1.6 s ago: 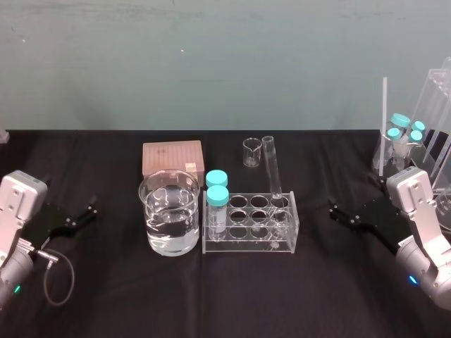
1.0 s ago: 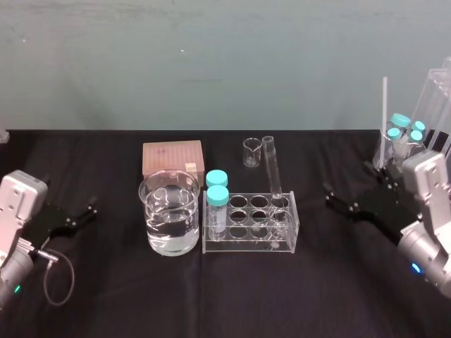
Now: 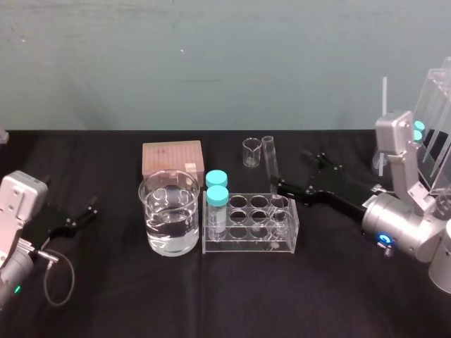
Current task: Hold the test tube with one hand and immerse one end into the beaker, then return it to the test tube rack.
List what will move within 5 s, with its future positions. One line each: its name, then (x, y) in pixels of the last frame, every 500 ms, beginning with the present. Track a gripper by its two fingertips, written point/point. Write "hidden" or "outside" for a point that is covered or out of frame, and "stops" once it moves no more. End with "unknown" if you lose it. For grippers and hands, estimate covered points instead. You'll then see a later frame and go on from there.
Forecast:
glass test tube: (274, 182) (274, 182) (274, 182) (274, 182) (274, 182) (276, 180) (279, 174) (286, 140) (296, 90) (303, 93) (303, 102)
robot's right gripper: (270, 173)/(300, 154) (251, 171)/(279, 152) (248, 171)/(276, 151) (253, 167)/(271, 154) (260, 164)/(267, 159) (262, 159)/(269, 154) (269, 153)/(276, 148) (272, 125)/(279, 120) (289, 61)/(297, 56) (297, 69)/(306, 65) (295, 82)/(304, 78)

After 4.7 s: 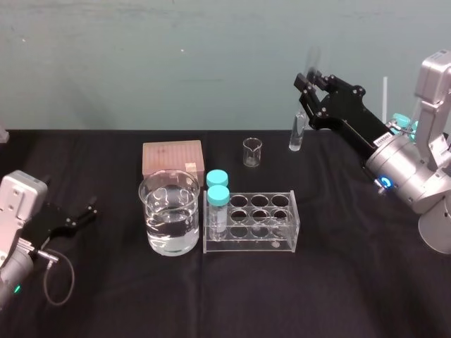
glass test tube: (304, 99) (303, 104) (301, 109) (299, 114) (241, 95) (175, 108) (166, 146) (169, 157) (168, 162) (170, 164) (171, 166)
robot's right gripper: (297, 75)/(306, 71) (294, 84)/(302, 80) (293, 88)/(301, 84) (290, 90)/(298, 86) (228, 66)/(236, 60) (158, 87)/(164, 80) (153, 129)/(159, 122) (153, 135)/(159, 128) (154, 145)/(160, 138) (157, 146)/(162, 140) (158, 147)/(164, 141)

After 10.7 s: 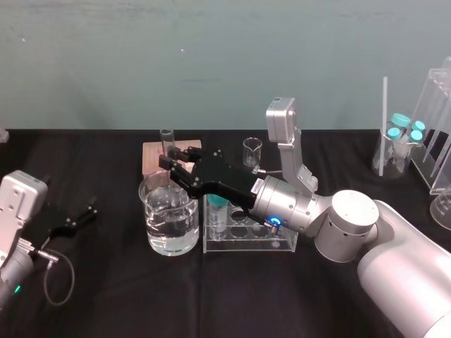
glass test tube: (172, 175) (171, 174) (195, 134) (219, 93) (245, 82) (273, 115) (295, 144) (291, 153) (288, 158) (287, 165) (287, 171)
robot's right gripper: (159, 157)/(165, 151) (158, 155)/(164, 149) (156, 117)/(162, 110) (176, 61)/(183, 54) (258, 55)/(267, 48) (287, 105)/(295, 101) (288, 120)/(296, 117) (285, 129)/(293, 125) (279, 137)/(287, 134) (280, 142)/(288, 139) (280, 150)/(287, 147)

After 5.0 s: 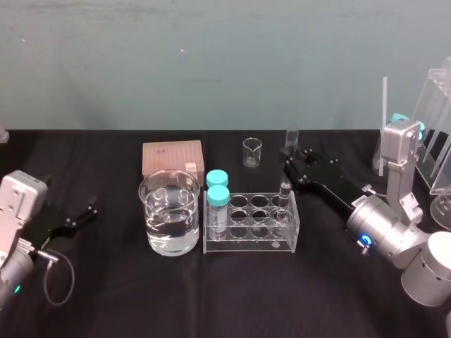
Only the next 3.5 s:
glass test tube: (287, 171) (286, 174) (285, 176) (284, 178) (284, 180) (283, 180) (281, 179) (280, 179)
robot's right gripper: (280, 150)/(287, 147) (278, 153)/(285, 150) (278, 156)/(285, 153) (277, 158)/(285, 154) (276, 159)/(284, 156) (275, 160)/(284, 156) (268, 162)/(290, 152) (270, 148)/(302, 134)

